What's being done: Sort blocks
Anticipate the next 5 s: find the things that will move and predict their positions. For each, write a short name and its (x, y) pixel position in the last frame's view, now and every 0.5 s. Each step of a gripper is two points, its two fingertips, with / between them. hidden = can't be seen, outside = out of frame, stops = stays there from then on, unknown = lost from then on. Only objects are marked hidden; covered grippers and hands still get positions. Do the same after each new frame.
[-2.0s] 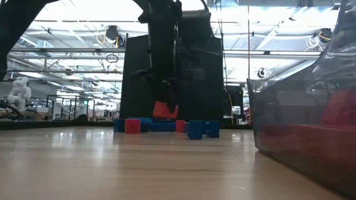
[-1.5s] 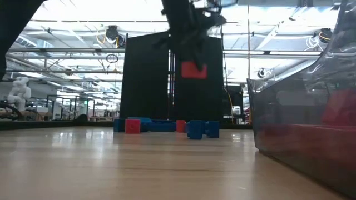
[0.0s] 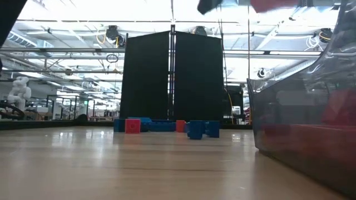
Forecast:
large red block: (274, 0) (309, 19) (303, 59) (302, 59) (302, 70) (294, 102) (290, 115) stops
robot's left gripper: outside (320, 11)/outside (324, 41)/(340, 28) (322, 43)/(341, 27) (322, 44)/(350, 19) outside (192, 59)/(197, 60) (195, 90)/(203, 89) (198, 95)/(212, 92) (189, 105)/(203, 103) (192, 111)/(206, 108)
robot's right gripper: (351, 23)/(337, 45) (352, 22)/(338, 45) (352, 22)/(337, 45) (352, 22)/(337, 45) (352, 22)/(337, 45) (352, 22)/(337, 45) (352, 23)/(337, 45) (351, 28)/(337, 48) (351, 29)/(337, 48) (346, 28)/(333, 47) (344, 28)/(331, 46)

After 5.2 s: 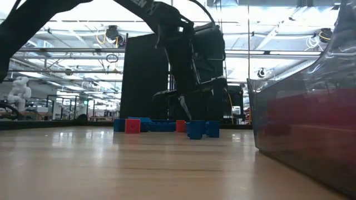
wide blue block: (196, 128) (193, 128) (194, 128) (194, 128) (194, 128) (194, 128) (192, 128) (190, 128) (197, 110) hidden hidden
robot's left gripper: (196, 117)/(210, 114) (189, 116)/(204, 113) (184, 112)/(199, 110) (185, 110)/(199, 109) (186, 112)/(200, 110) (182, 114)/(202, 112) (181, 122)/(202, 120) (184, 122)/(194, 121) (204, 107)/(214, 105) (228, 49)/(237, 44) outside
robot's right gripper: (344, 28)/(331, 47) (344, 30)/(331, 47) (344, 31)/(331, 48) (344, 31)/(331, 48) (344, 32)/(331, 48) (344, 33)/(331, 49) (344, 34)/(331, 49) (344, 35)/(331, 49) (321, 28)/(314, 42) (297, 6)/(296, 20) outside

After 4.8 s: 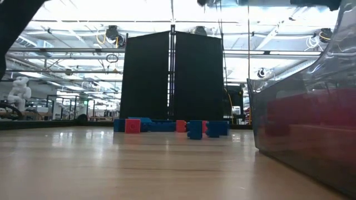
robot's right gripper: outside/(291, 2) outside outside outside outside outside outside outside outside/(340, 7) outside outside

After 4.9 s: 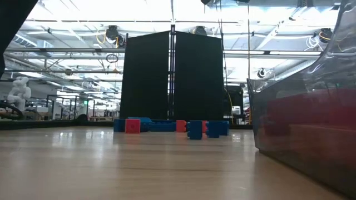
small blue block: (195, 130) (195, 130) (195, 130) (195, 130) (195, 130) (195, 130) (207, 95) (225, 42) hidden hidden hidden
robot's left gripper: outside (205, 33)/(216, 23) (189, 82)/(211, 76) (192, 94)/(215, 88) (193, 121)/(218, 117) (195, 131)/(211, 130) (216, 105)/(224, 103) (240, 3)/outside outside outside outside

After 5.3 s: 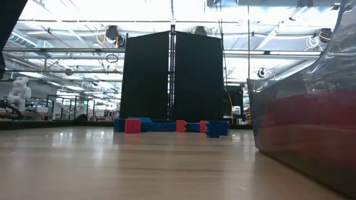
robot's left gripper: outside outside outside outside outside outside (226, 15)/outside (236, 30)/(247, 13) (231, 64)/(243, 57) (224, 102)/(232, 104) (222, 104)/(227, 107)

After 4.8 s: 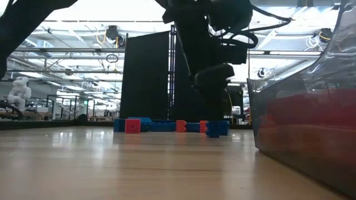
small blue block: (212, 129) (212, 129) (212, 129) (212, 129) (212, 129) (218, 90) hidden hidden hidden hidden hidden
robot's left gripper: (221, 103)/(227, 107) (222, 106)/(227, 109) (225, 109)/(229, 111) (222, 121)/(227, 123) (221, 124)/(223, 126) (220, 96)/(224, 95) (228, 28)/(235, 20) outside outside outside outside
robot's right gripper: outside outside outside outside outside outside (337, 64)/(327, 68) outside outside outside outside

